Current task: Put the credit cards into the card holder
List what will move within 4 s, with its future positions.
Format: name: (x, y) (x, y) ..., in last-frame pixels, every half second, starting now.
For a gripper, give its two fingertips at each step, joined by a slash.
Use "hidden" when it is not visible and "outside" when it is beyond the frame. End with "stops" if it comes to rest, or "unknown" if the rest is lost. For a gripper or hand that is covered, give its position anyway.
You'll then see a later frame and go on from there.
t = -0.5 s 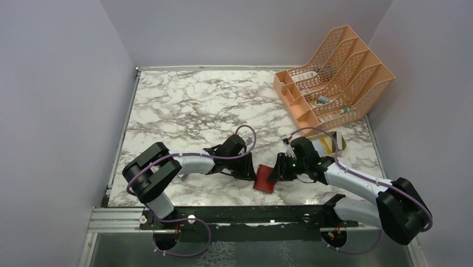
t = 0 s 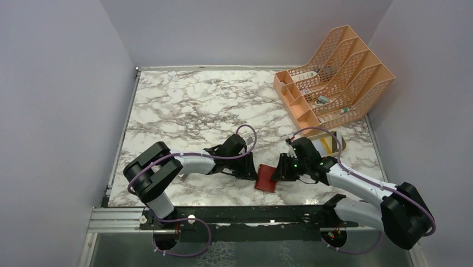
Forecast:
robot's left gripper: (255, 179)/(258, 178) (257, 179)/(260, 179) (258, 180)/(261, 179) (258, 180)/(261, 179) (258, 180)/(260, 180) (255, 172)/(257, 172) (238, 153)/(254, 155) (220, 130)/(242, 134) (210, 142)/(231, 144)
robot's right gripper: (271, 178)/(275, 179) (270, 178)/(273, 178) (271, 178)/(272, 178) (271, 177)/(272, 178) (271, 178)/(273, 178) (271, 178)/(273, 179) (270, 163)/(277, 163) (279, 136)/(298, 137) (284, 143)/(302, 143)

